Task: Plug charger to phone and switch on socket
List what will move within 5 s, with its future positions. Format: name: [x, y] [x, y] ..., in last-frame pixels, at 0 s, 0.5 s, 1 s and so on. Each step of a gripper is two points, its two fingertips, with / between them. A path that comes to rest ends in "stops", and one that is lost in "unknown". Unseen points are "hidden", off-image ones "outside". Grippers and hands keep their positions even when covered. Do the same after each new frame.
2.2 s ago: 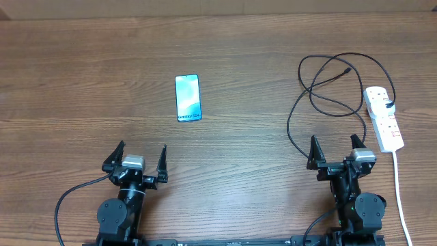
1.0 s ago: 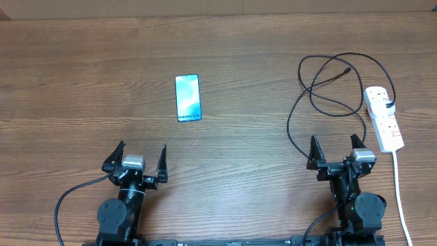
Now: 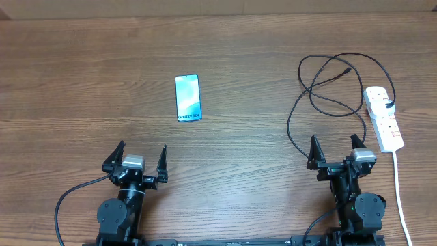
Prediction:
robot's left gripper: [124, 143]/[161, 147] [124, 143]/[161, 147] [124, 143]/[161, 147] [124, 143]/[161, 147] [124, 143]/[161, 147] [124, 143]/[161, 147] [124, 143]/[161, 147] [125, 143]/[162, 147] [123, 145]/[160, 148] [83, 136]/[136, 143] [96, 81]/[147, 89]

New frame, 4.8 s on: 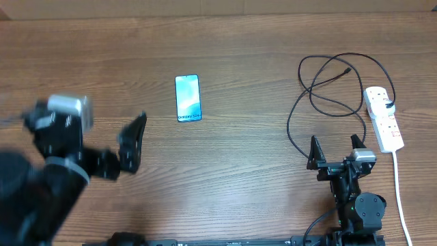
robot's left gripper: [84, 102]/[138, 112] [128, 72]/[169, 73] [167, 80]/[167, 80] [178, 94]/[182, 94] [170, 105]/[201, 103] [176, 101]/[205, 99] [173, 99]/[202, 96] [174, 99]/[203, 96] [177, 99]/[200, 96] [178, 99]/[199, 97] [181, 98]/[200, 97]
robot's right gripper: [315, 138]/[352, 136] [315, 138]/[352, 136] [315, 138]/[352, 136] [315, 138]/[352, 136] [315, 138]/[352, 136] [315, 138]/[352, 136] [315, 138]/[352, 136] [315, 138]/[352, 136] [315, 138]/[352, 136] [313, 138]/[348, 136] [304, 144]/[336, 137]

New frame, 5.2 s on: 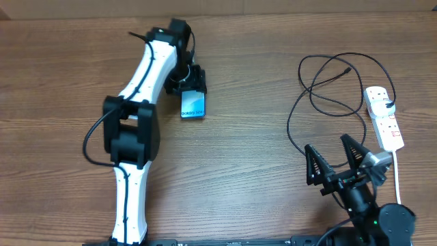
Galaxy phone with blue screen: [193, 94] [199, 87] [206, 83] [215, 87] [223, 92] [231, 94] [235, 94] [238, 94] [239, 94] [243, 85] [249, 73]
robot's left gripper: [184, 94]/[203, 91] [188, 83]/[207, 79] [197, 85]/[216, 80] [212, 91]/[231, 88] [219, 95]/[238, 91] [221, 95]/[239, 91] [226, 94]/[244, 91] [231, 94]/[249, 90] [231, 94]/[250, 91] [227, 93]/[254, 89] [249, 68]/[257, 65]
robot's right gripper: [309, 146]/[342, 136] [294, 120]/[320, 114] [256, 108]/[269, 108] [222, 110]/[234, 109] [224, 102]/[233, 103] [227, 101]/[235, 103] [229, 101]/[235, 104] [230, 102]/[235, 104] [235, 104]/[235, 104] [233, 103]/[233, 103] [245, 82]/[245, 82]

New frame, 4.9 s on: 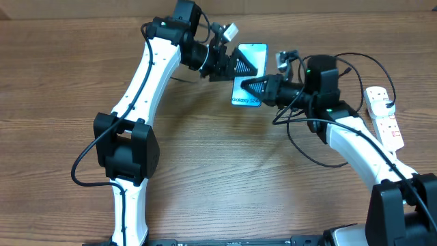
Galaxy phone with blue screen: [249, 74] [249, 69] [248, 63] [248, 60] [248, 60] [244, 62] [224, 74] [204, 85] [200, 88] stops
robot's left gripper: [243, 74]/[256, 70] [258, 62]/[260, 61] [262, 55]/[263, 54] [262, 55]/[263, 54] [262, 54]/[262, 54] [263, 55]/[263, 55] [245, 56]/[245, 56] [212, 82]/[212, 82] [209, 87]/[209, 87] stops
robot's right gripper: [244, 85]/[244, 85] [245, 76]/[245, 76] [241, 74]/[241, 74] [241, 74]/[241, 74] [241, 73]/[241, 73] [240, 73]/[243, 76] [238, 78]/[245, 84] [253, 111]/[263, 118] [304, 135]/[304, 135] [299, 103]/[312, 110] [296, 100]/[308, 109]

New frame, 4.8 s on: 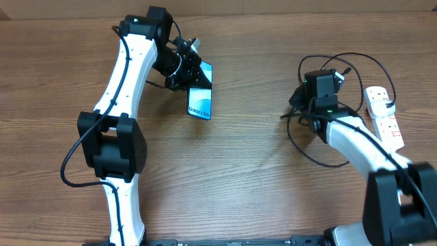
black charging cable: [337, 100] [337, 100] [337, 100] [337, 100] [337, 100] [337, 100] [336, 99] [330, 104] [325, 112] stops
robot's right gripper: [299, 92]/[311, 101] [301, 99]/[302, 101] [297, 98]/[307, 104] [299, 99]/[305, 103] [301, 96]/[303, 97] [300, 100]/[304, 102] [303, 105]/[303, 105] [275, 111]/[275, 111] [261, 153]/[263, 153] [256, 132]/[282, 130] [257, 107]/[288, 108]

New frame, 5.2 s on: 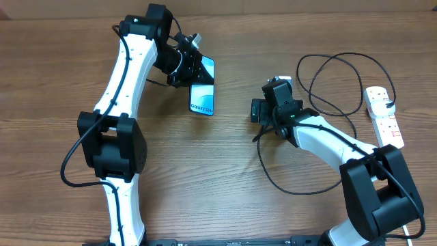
Galaxy phone with blue screen: [201, 85] [203, 85] [208, 83] [211, 79] [207, 77] [201, 75] stops
robot's left gripper: [211, 82]/[211, 82] [212, 83]/[212, 83] [219, 79]/[219, 79] [221, 76]/[221, 76] [215, 73]/[215, 73] [211, 71]/[211, 71] stops
robot's right gripper: [258, 107]/[288, 108] [258, 107]/[288, 108] [258, 107]/[288, 108] [258, 107]/[288, 108] [259, 99]/[269, 99] [265, 95]/[274, 96] [264, 95]/[272, 96] [269, 95]/[272, 95] [270, 96]/[272, 96] [270, 97]/[273, 97] [267, 99]/[275, 100]

